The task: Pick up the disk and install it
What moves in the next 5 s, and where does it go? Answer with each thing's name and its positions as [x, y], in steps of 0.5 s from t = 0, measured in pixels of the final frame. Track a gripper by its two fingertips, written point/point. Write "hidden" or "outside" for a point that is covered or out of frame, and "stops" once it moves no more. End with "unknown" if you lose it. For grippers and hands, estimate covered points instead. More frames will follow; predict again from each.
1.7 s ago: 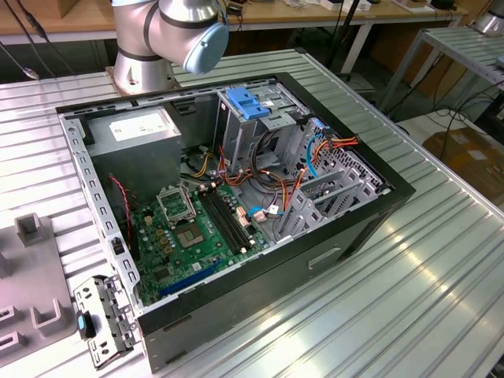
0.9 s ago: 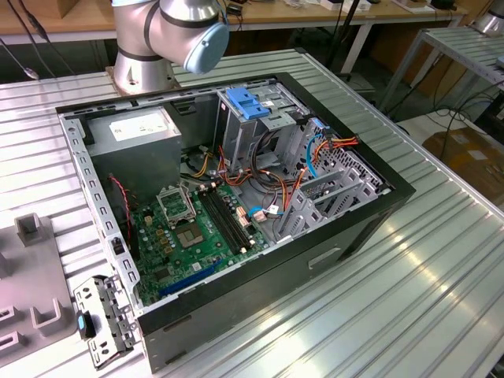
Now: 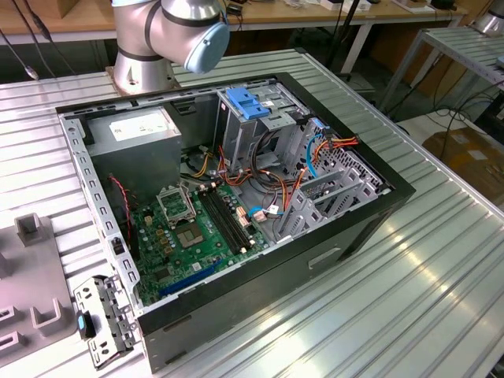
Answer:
hard disk in blue caddy: hidden hidden hidden hidden [5, 106] [7, 98] [11, 89] [14, 79] [19, 73] [24, 68] [28, 66]

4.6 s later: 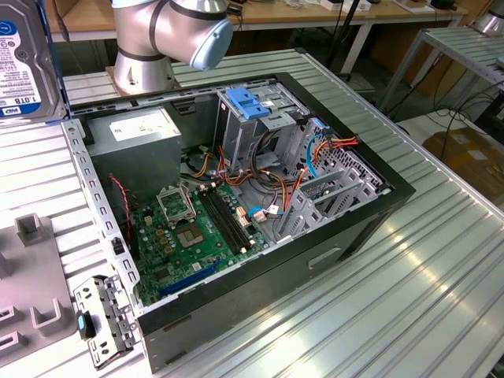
hard disk in blue caddy: [25, 67] [29, 66] [33, 65] [36, 65] [47, 64] [57, 62] [70, 61] [88, 59] [104, 57] [119, 56] [134, 55]
gripper: outside outside outside outside outside [3, 30]/[6, 45] [22, 28]/[26, 43] [44, 27]/[49, 41] [63, 26]/[69, 40] [81, 25]/[87, 38] [99, 23]/[106, 36]

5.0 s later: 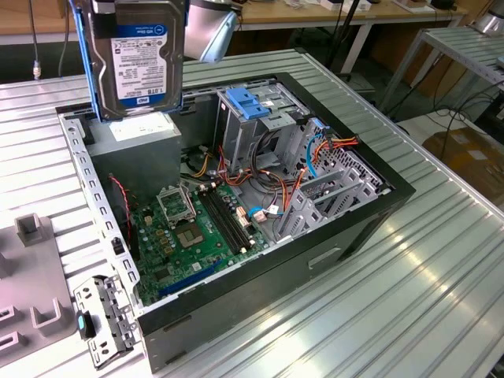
hard disk in blue caddy: [134, 55] [149, 54] [163, 53] [170, 53] [170, 53] [171, 54] [171, 55] [172, 56] [174, 57] stops
gripper: [99, 23]/[106, 36] [117, 22]/[125, 35] [133, 22]/[142, 34] [140, 21]/[148, 34] [140, 22]/[149, 34] [141, 22]/[149, 35] [141, 23]/[150, 36] [142, 25]/[151, 37] [143, 26]/[152, 38] stops

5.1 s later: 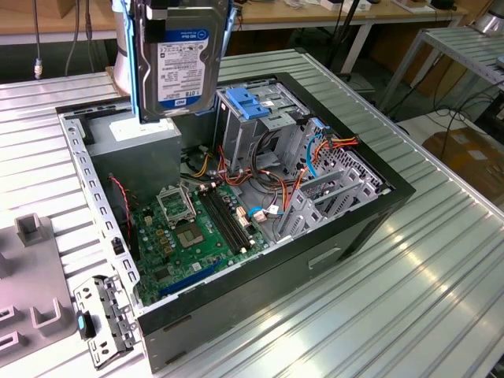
hard disk in blue caddy: [176, 58] [177, 59] [177, 59] [178, 60] [179, 61] [180, 62] [182, 63] [183, 64] [184, 65] [185, 66] [189, 68]
gripper: [145, 28]/[154, 41] [146, 29]/[155, 42] [146, 29]/[155, 42] [147, 30]/[156, 43] [148, 31]/[157, 44] [149, 33]/[158, 46] [149, 33]/[158, 46] [149, 33]/[159, 46] [150, 34]/[160, 48] [152, 37]/[162, 50] [154, 40]/[164, 53]

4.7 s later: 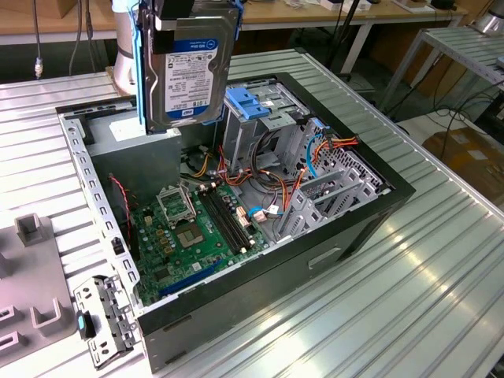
hard disk in blue caddy: [185, 67] [191, 68] [197, 70] [203, 72] [210, 73] [221, 76] [231, 78] [241, 80] [251, 88] [261, 97] [271, 107]
gripper: [153, 38]/[163, 52] [156, 41]/[166, 55] [158, 45]/[168, 59] [166, 45]/[176, 59] [181, 43]/[191, 57] [199, 42]/[210, 55] [208, 44]/[219, 57] [216, 51]/[228, 65] [225, 61]/[238, 75] [235, 71]/[249, 86] [246, 82]/[260, 98]

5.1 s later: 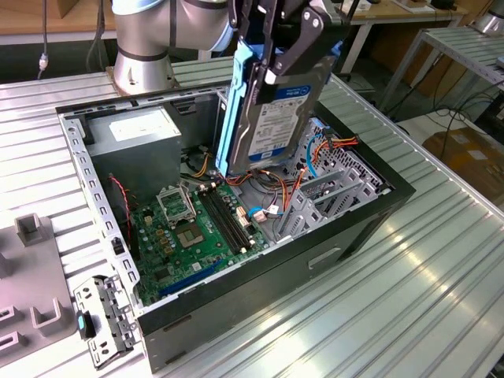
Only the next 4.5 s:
hard disk in blue caddy: [273, 109] [286, 111] [301, 108] [316, 106] [317, 105] [318, 105] [319, 105] [324, 106] [329, 111] [332, 115]
gripper: [248, 84]/[263, 100] [260, 87]/[275, 103] [280, 85]/[295, 100] [299, 81]/[314, 96] [302, 81]/[317, 95] [302, 81]/[317, 95] [302, 81]/[317, 95] [309, 82]/[324, 96] [314, 88]/[329, 102] [321, 95]/[335, 109]

